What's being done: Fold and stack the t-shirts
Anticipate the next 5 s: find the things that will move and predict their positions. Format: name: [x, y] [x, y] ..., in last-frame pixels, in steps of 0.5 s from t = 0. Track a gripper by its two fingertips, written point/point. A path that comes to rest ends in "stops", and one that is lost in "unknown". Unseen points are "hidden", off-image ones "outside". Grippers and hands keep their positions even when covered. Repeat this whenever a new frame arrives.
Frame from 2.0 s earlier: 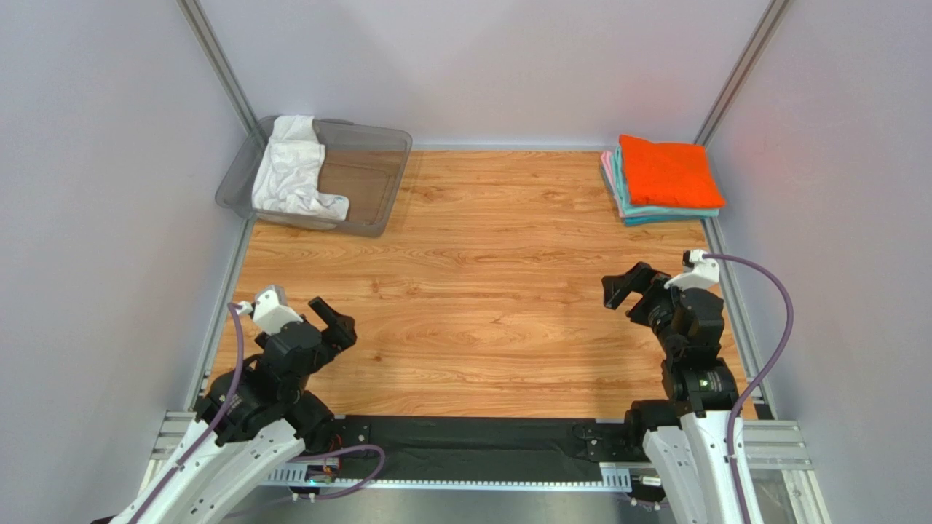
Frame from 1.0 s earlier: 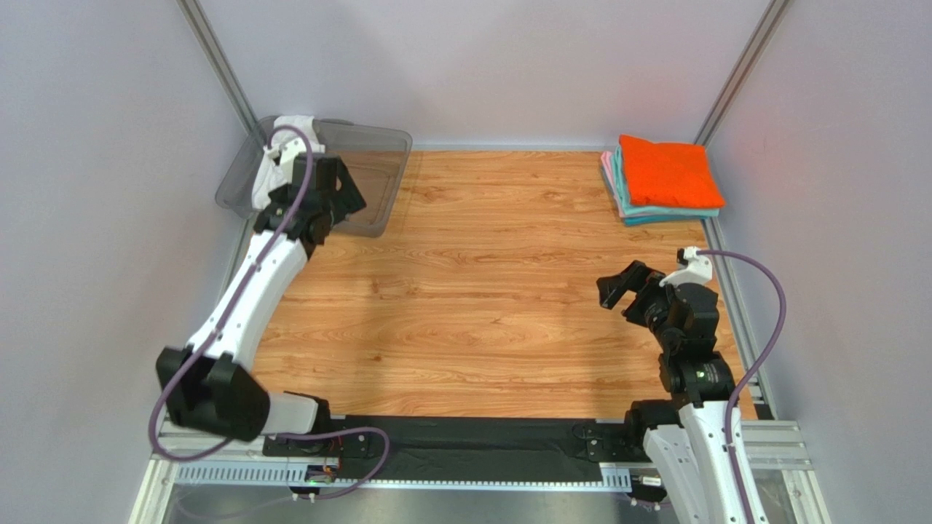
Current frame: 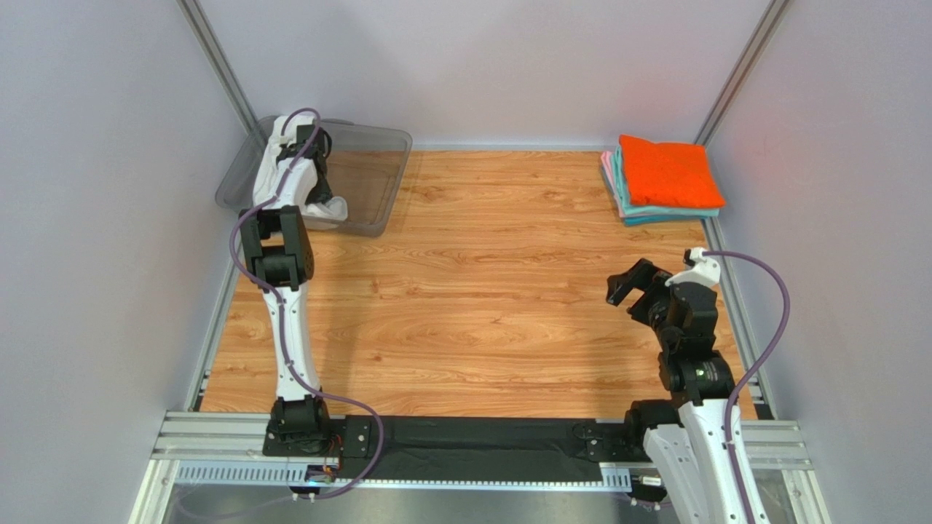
white t-shirt: [294, 175] [304, 168] [353, 162] [476, 248] [490, 323] [488, 339] [488, 339] [488, 339] [488, 339] [487, 338] [482, 310]
robot's left gripper: [302, 210]/[317, 205] [308, 174]/[308, 174] [337, 99]/[337, 99] [489, 205]/[489, 205] [397, 310]/[436, 311] [392, 376]/[418, 371] [416, 377]/[416, 377] [413, 375]/[413, 375] [411, 374]/[411, 374] [409, 375]/[409, 375] [406, 321]/[406, 321]
robot's right gripper: [612, 278]/[649, 295] [613, 277]/[651, 294] [614, 278]/[651, 295] [614, 278]/[652, 295] [608, 284]/[645, 303] [573, 294]/[607, 304] [538, 320]/[573, 319] [516, 317]/[550, 311] [507, 325]/[537, 317] [521, 320]/[526, 319] [541, 268]/[541, 268]

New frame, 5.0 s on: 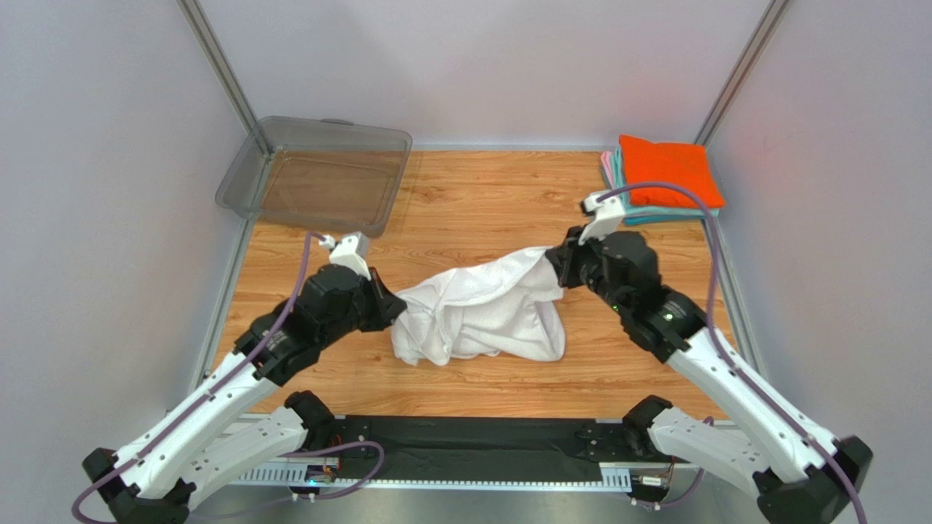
white t-shirt: [482, 307] [493, 262] [461, 317] [501, 317] [481, 330] [481, 330] [484, 321] [490, 301] [498, 285] [498, 295] [494, 285]
robot's left gripper: [404, 303]/[404, 303] [365, 236]/[365, 236] [332, 244]/[332, 244] [414, 224]/[450, 217] [405, 262]/[441, 257] [400, 323]/[433, 317] [408, 330]/[440, 323] [413, 338]/[445, 332] [427, 334]/[458, 328] [461, 368]/[493, 371] [440, 343]/[477, 346]
robot's right gripper: [549, 251]/[549, 251] [676, 198]/[676, 198] [706, 204]/[706, 204] [583, 155]/[586, 155] [544, 227]/[583, 230] [497, 361]/[533, 353] [503, 356]/[541, 354] [526, 297]/[564, 307] [529, 263]/[564, 273] [527, 243]/[561, 251] [532, 224]/[569, 228]

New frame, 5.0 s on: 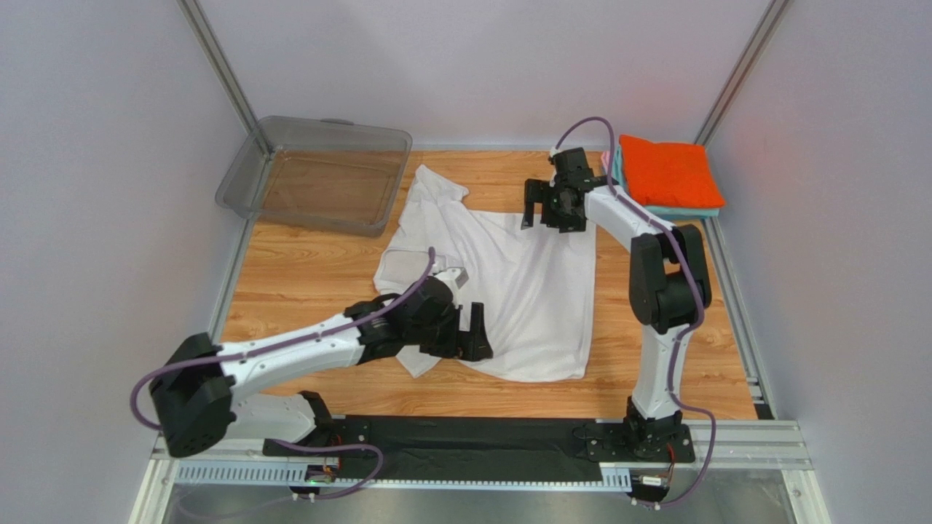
robot's left gripper: [456, 348]/[491, 353] [382, 376]/[418, 370] [410, 370]/[422, 368] [413, 366]/[413, 366] [407, 365]/[407, 365] [404, 365]/[404, 365] [398, 365]/[398, 365] stops
robot's right gripper: [526, 226]/[562, 229] [558, 284]/[597, 294] [562, 323]/[599, 336] [552, 369]/[590, 382] [559, 365]/[581, 371] [552, 333]/[554, 333] [558, 340]/[567, 342] [572, 381]/[585, 386] [572, 382]/[586, 388] [563, 363]/[573, 366] [569, 353]/[569, 353]

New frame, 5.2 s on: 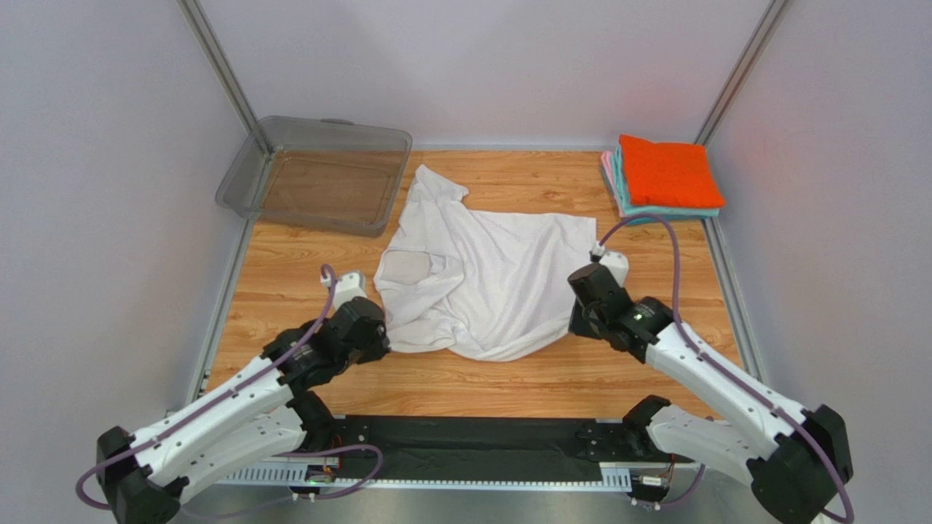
white t-shirt: [486, 275] [484, 268] [482, 302] [473, 344] [473, 344] [473, 344] [473, 344] [473, 344] [473, 344] [474, 342] [478, 324]
robot's left gripper: [386, 339]/[386, 339] [321, 237]/[321, 237] [327, 258]/[327, 258] [353, 324]/[353, 324] [352, 324]/[352, 324] [350, 323]/[350, 323] [346, 324]/[346, 324] [345, 323]/[345, 323] [345, 323]/[345, 323] [345, 323]/[345, 323] [338, 292]/[338, 292]
robot's right gripper: [576, 321]/[576, 321] [639, 236]/[639, 236] [619, 258]/[619, 258] [557, 315]/[557, 315] [539, 296]/[554, 297] [547, 308]/[568, 307] [554, 310]/[574, 310] [558, 316]/[559, 316] [559, 317]/[571, 318] [564, 316]/[564, 316] [585, 271]/[585, 271]

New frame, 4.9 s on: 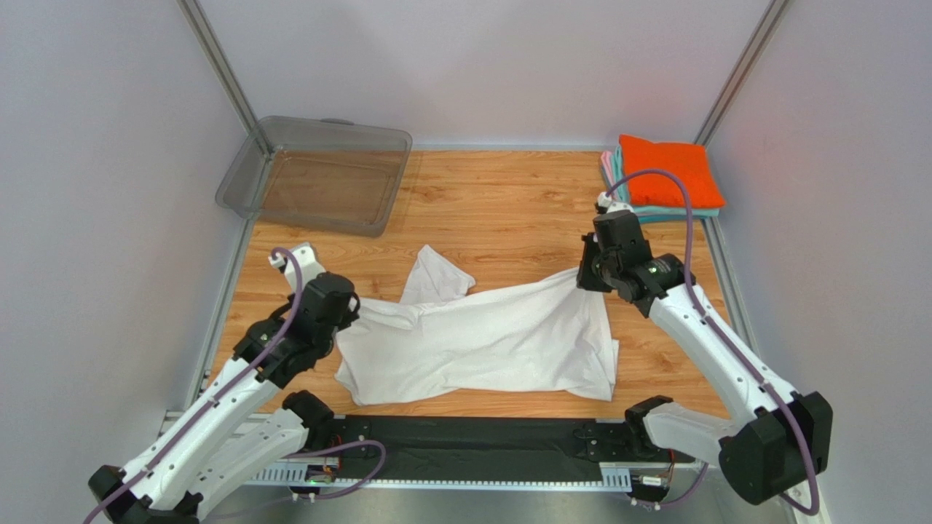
white t-shirt: [476, 335] [482, 279] [461, 257] [470, 265] [500, 139] [493, 152] [495, 254] stops
robot's left gripper: [340, 301]/[340, 301] [283, 216]/[283, 216] [168, 179]/[168, 179] [304, 70]/[304, 70] outside [367, 214]/[367, 214] [383, 330]/[383, 330] [363, 358]/[395, 342] [396, 328]/[430, 317] [404, 319]/[438, 307] [404, 316]/[436, 302]
robot's right gripper: [581, 277]/[581, 277] [647, 202]/[647, 202] [741, 189]/[741, 189] [653, 149]/[653, 149] [681, 70]/[681, 70] [616, 231]/[616, 231] [607, 300]/[625, 310] [602, 292]/[637, 313] [610, 311]/[635, 327] [620, 329]/[634, 339] [623, 338]/[623, 338]

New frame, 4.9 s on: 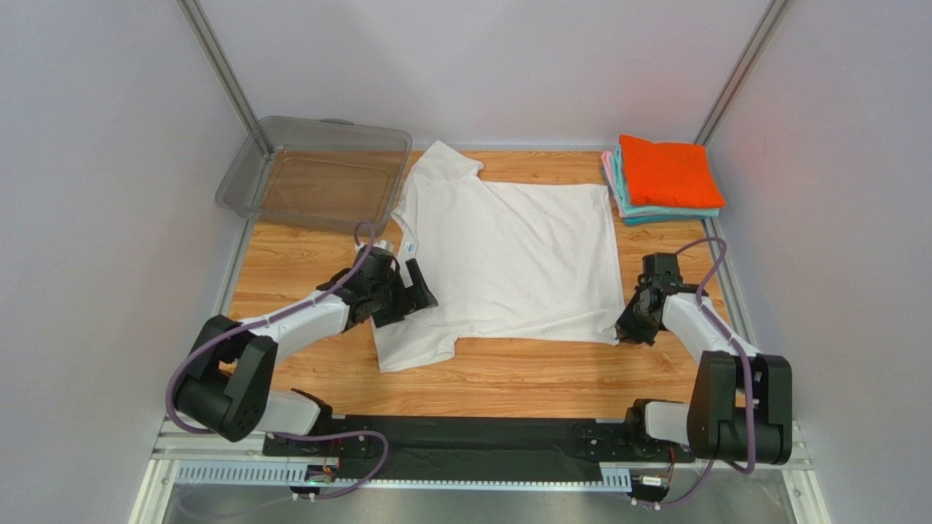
white t-shirt: [494, 258] [495, 265] [492, 266] [492, 266] [489, 265] [492, 289] [492, 303] stops
robot's left gripper: [404, 316]/[436, 302] [394, 320]/[427, 306] [391, 309]/[425, 295] [408, 303]/[442, 291] [403, 315]/[436, 302] [404, 365]/[438, 356] [392, 324]/[429, 314] [419, 289]/[456, 281] [378, 289]/[415, 279] [335, 293]/[373, 280] [382, 303]/[419, 293]
robot's right gripper: [620, 337]/[621, 337] [624, 350]/[634, 360] [609, 310]/[628, 322] [596, 276]/[608, 282] [599, 255]/[609, 259] [612, 283]/[622, 286] [567, 259]/[604, 270] [541, 316]/[576, 325] [546, 315]/[581, 326] [549, 312]/[583, 324] [556, 303]/[593, 314]

